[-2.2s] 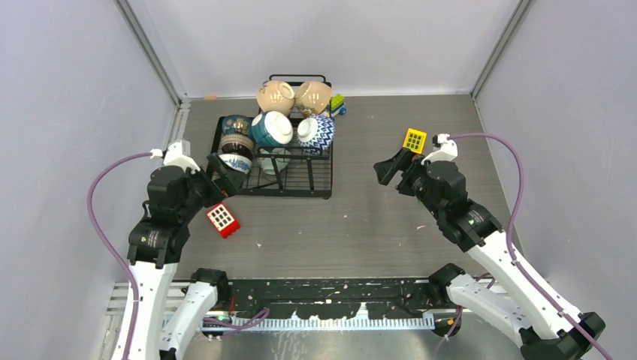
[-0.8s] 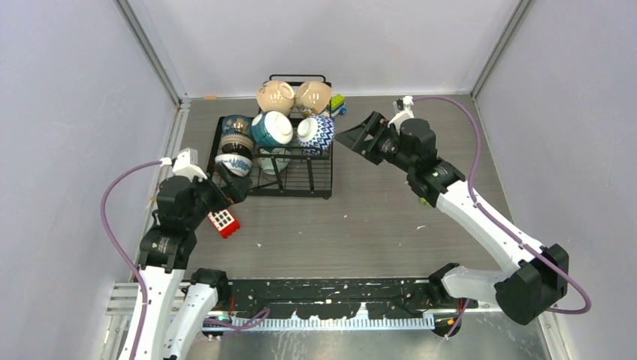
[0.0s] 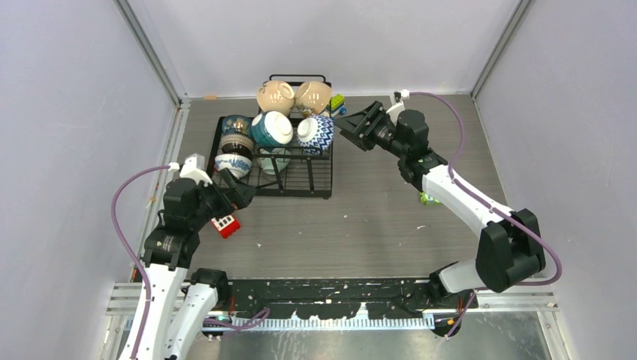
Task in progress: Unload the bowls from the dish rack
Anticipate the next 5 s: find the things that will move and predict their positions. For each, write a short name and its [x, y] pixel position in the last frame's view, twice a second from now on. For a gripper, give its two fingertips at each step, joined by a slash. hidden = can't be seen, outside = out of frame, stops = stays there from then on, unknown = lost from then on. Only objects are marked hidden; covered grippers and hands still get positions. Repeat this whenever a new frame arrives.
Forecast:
robot's right gripper: [335, 122]/[341, 131] [329, 126]/[334, 134] [326, 129]/[330, 135] [323, 130]/[326, 135] [319, 132]/[321, 136] [317, 129]/[318, 133] [315, 128]/[316, 131] [313, 128]/[313, 129] [312, 128]/[312, 128] [310, 124]/[310, 125] [310, 120]/[310, 120]

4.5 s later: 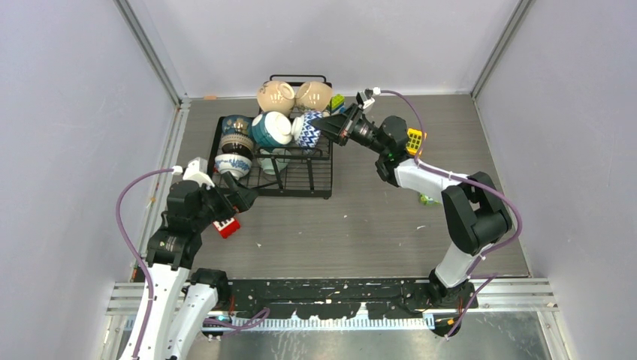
blue zigzag bowl with red patterned interior: [310, 130] [308, 127] [306, 124] [320, 128] [338, 144] [356, 205] [341, 224] [336, 238] [343, 247] [348, 251] [348, 251]
robot's left gripper: [232, 202]/[256, 192] [231, 203]/[255, 192] [229, 205]/[253, 194] [223, 196]/[248, 185] [219, 186]/[245, 175] [240, 190]/[265, 189] [239, 215]/[265, 216] [259, 202]/[288, 213] [301, 206]/[331, 228] [308, 217]/[331, 235] [316, 231]/[335, 247]
robot's right gripper: [310, 124]/[310, 124] [310, 120]/[310, 120] [310, 115]/[310, 116] [314, 113]/[314, 114] [342, 141]/[342, 141] [348, 219]/[348, 218] [331, 243]/[332, 241] [330, 258]/[330, 257] [342, 271]/[342, 270] [350, 271]/[350, 270] [350, 272]/[350, 271]

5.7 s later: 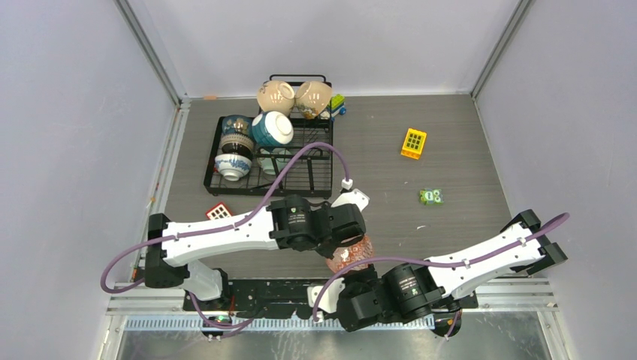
blue zigzag bowl with red patterned interior: [349, 252] [346, 253] [338, 254] [305, 237] [307, 233] [308, 233] [309, 233] [310, 233] [313, 233] [344, 199] [409, 154]
robot's left gripper: [326, 241]/[332, 245] [330, 243]/[331, 244] [319, 243]/[320, 244] [286, 231]/[287, 231] [284, 233]/[285, 232] [289, 235]/[290, 235] [290, 236]/[291, 236] [290, 236]/[292, 236] [287, 238]/[298, 234] [276, 230]/[308, 227] [252, 225]/[283, 225]
robot's right gripper: [350, 272]/[350, 271] [347, 278]/[346, 272] [332, 298]/[333, 258] [312, 231]/[340, 203] [336, 207]/[363, 203] [323, 222]/[339, 219] [324, 224]/[335, 222] [327, 226]/[333, 224] [331, 226]/[332, 226] [348, 214]/[349, 213] [434, 161]/[435, 162]

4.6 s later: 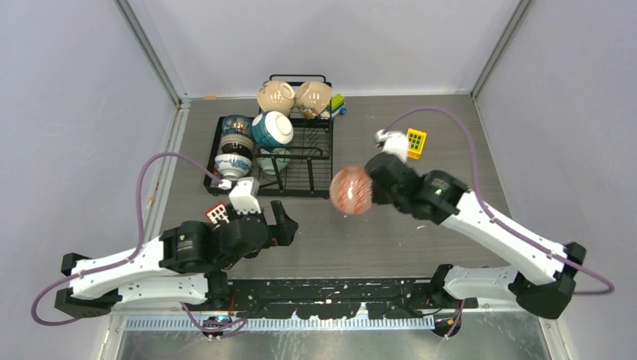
blue zigzag bowl with red patterned interior: [352, 190] [430, 141] [448, 138] stops
robot's left gripper: [266, 224]/[297, 224] [249, 226]/[279, 226] [236, 225]/[264, 224] [234, 228]/[262, 227] [230, 228]/[259, 226] [227, 229]/[256, 226] [226, 230]/[254, 226] [230, 223]/[259, 221] [231, 197]/[265, 200] [233, 143]/[268, 138] [241, 131]/[253, 113]
robot's right gripper: [375, 187]/[376, 187] [444, 155]/[444, 155] [462, 152]/[462, 153] [461, 153]/[462, 154] [461, 151]/[461, 152] [460, 152]/[461, 154] [457, 147]/[465, 158] [467, 125]/[483, 146] [410, 95]/[431, 112] [386, 158]/[405, 169] [374, 192]/[390, 199]

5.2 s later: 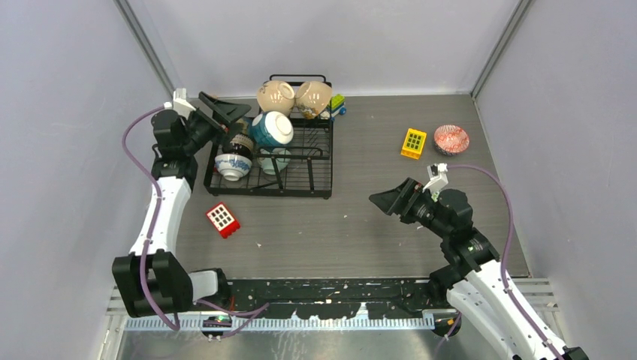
teal bowl with white interior: [272, 129] [272, 129] [272, 129] [273, 129] [274, 130] [276, 130] [277, 130] [298, 132] stops
robot's left gripper: [243, 124]/[249, 107] [249, 128]/[252, 113] [253, 131]/[254, 117] [255, 128]/[254, 118] [260, 129]/[258, 120] [266, 131]/[265, 125] [270, 131]/[269, 127] [277, 128]/[276, 126] [283, 129]/[280, 121] [286, 121]/[306, 123] [299, 137]/[321, 147]

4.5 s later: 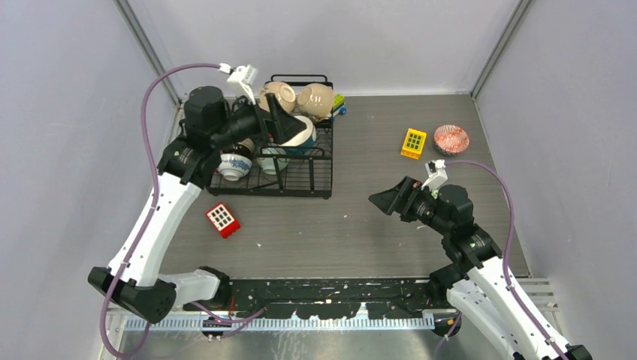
teal bowl with white interior: [296, 135] [296, 135] [296, 135] [296, 135] [296, 135] hidden [291, 127] [302, 144] [315, 196] [317, 229] [318, 243]
robot's left gripper: [286, 121]/[306, 125] [299, 137]/[321, 146] [299, 134]/[314, 142] [307, 137]/[313, 140] [311, 139]/[313, 141] [308, 134]/[310, 135] [301, 127]/[304, 128] [308, 142]/[310, 144] [327, 221]/[327, 223] [314, 252]/[313, 254] [311, 266]/[310, 268]
robot's right gripper: [371, 197]/[386, 201] [372, 200]/[388, 204] [372, 202]/[389, 205] [372, 202]/[388, 206] [372, 202]/[389, 206] [372, 203]/[389, 206] [373, 201]/[390, 204] [380, 185]/[400, 186] [392, 170]/[416, 173] [363, 207]/[384, 200] [337, 223]/[354, 211]

